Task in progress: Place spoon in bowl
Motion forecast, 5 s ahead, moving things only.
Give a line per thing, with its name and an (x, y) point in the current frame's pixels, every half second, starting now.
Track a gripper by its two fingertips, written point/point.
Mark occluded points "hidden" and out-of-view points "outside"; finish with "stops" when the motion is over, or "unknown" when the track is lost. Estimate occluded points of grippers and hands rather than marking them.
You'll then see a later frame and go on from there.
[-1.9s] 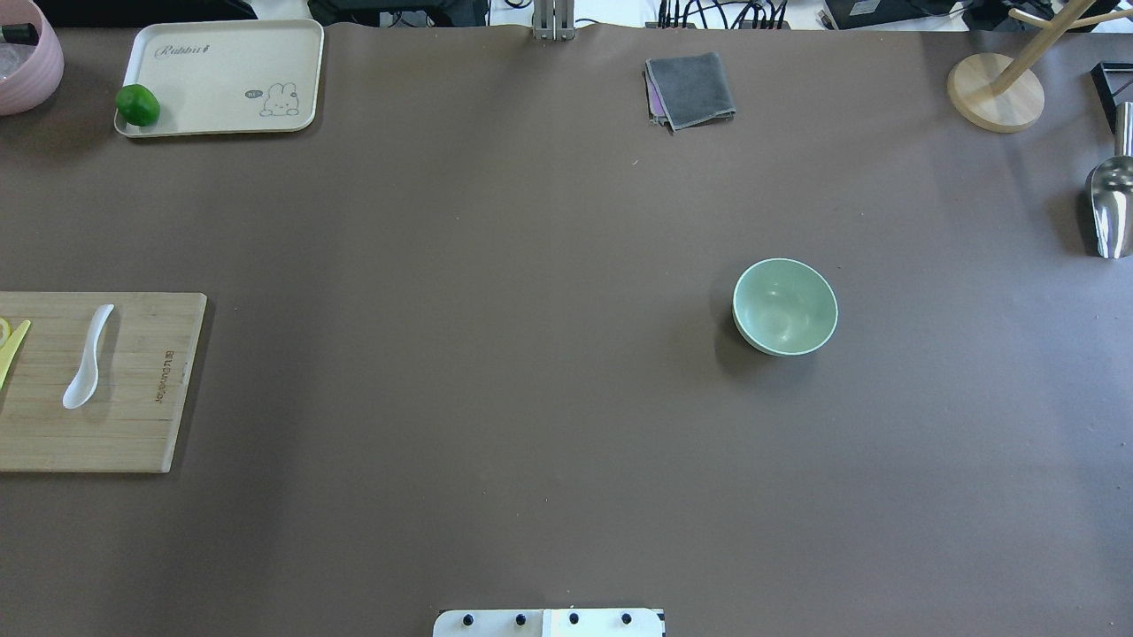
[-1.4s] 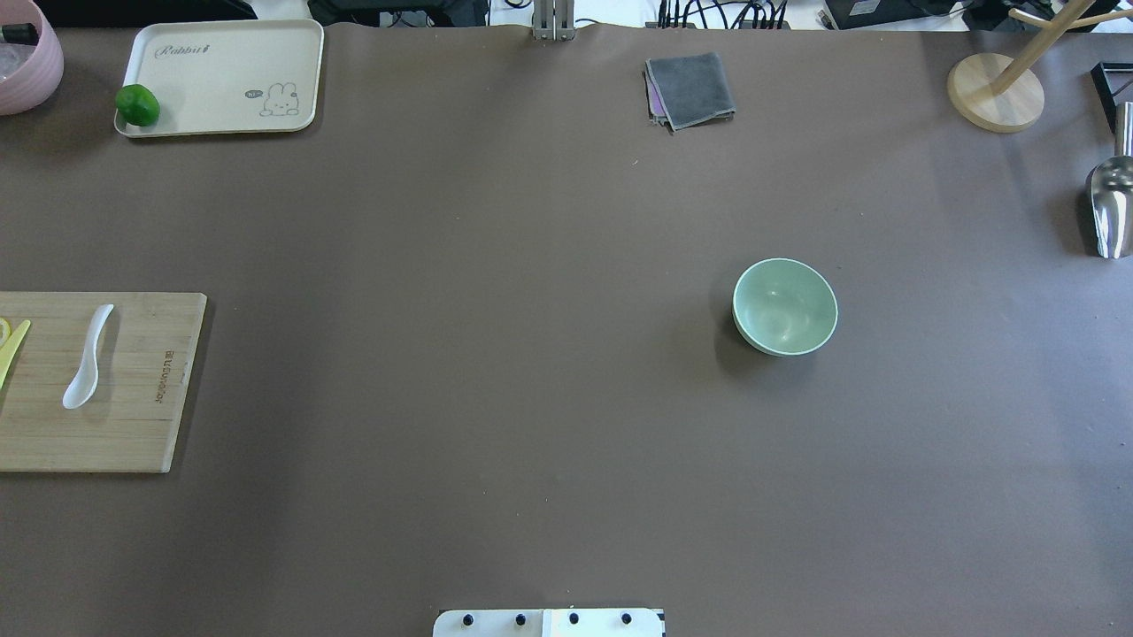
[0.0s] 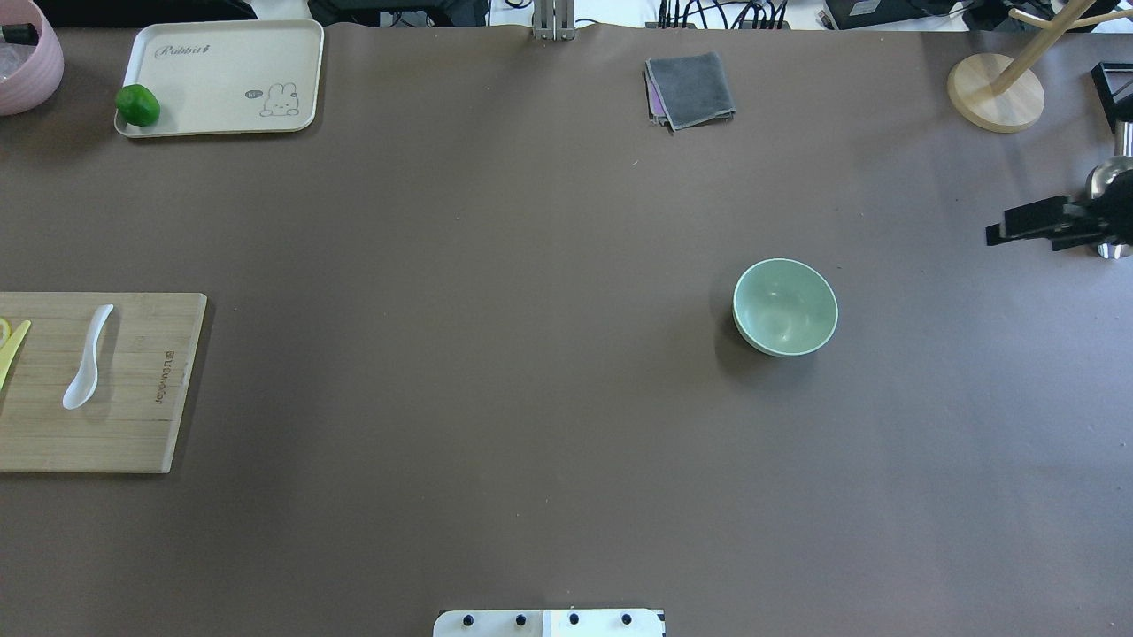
mint green bowl: (784, 306) (784, 306) (777, 306) (716, 308) (597, 309) (519, 309) stops
robot's left gripper: outside outside outside outside outside outside outside outside outside/(36, 312) (50, 328)/(89, 327) (72, 330)/(104, 329)
robot's right gripper: (986, 240)/(1048, 245) (812, 297)/(871, 309) (767, 325)/(811, 334) (749, 319)/(752, 320) (614, 326)/(618, 327) (545, 316)/(558, 322) (564, 232)/(626, 252) (765, 167)/(834, 173) (1039, 166)/(1105, 161) outside outside

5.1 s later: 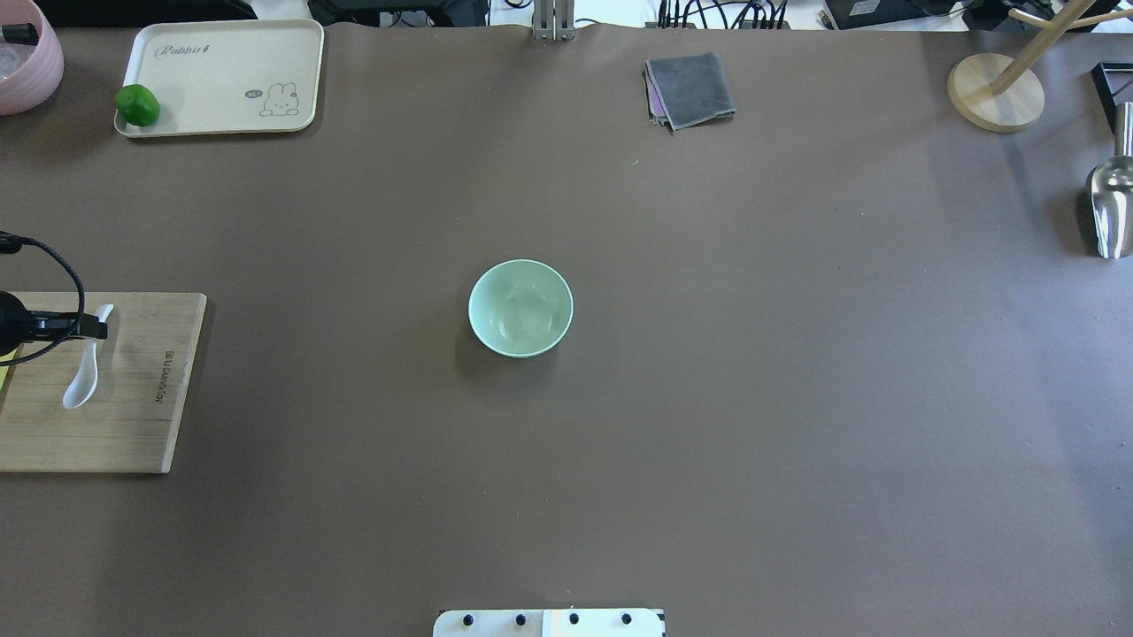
white soup spoon: (87, 361) (91, 358) (120, 339) (241, 285) (439, 285) (509, 291) (515, 293) stops
robot's left gripper: (74, 331)/(105, 330) (82, 338)/(107, 338) (117, 320)/(127, 319) (246, 266)/(255, 263) (435, 258)/(444, 253) (501, 271)/(511, 265) (481, 279)/(527, 256) (355, 256)/(425, 239) (40, 180)/(126, 192) outside outside

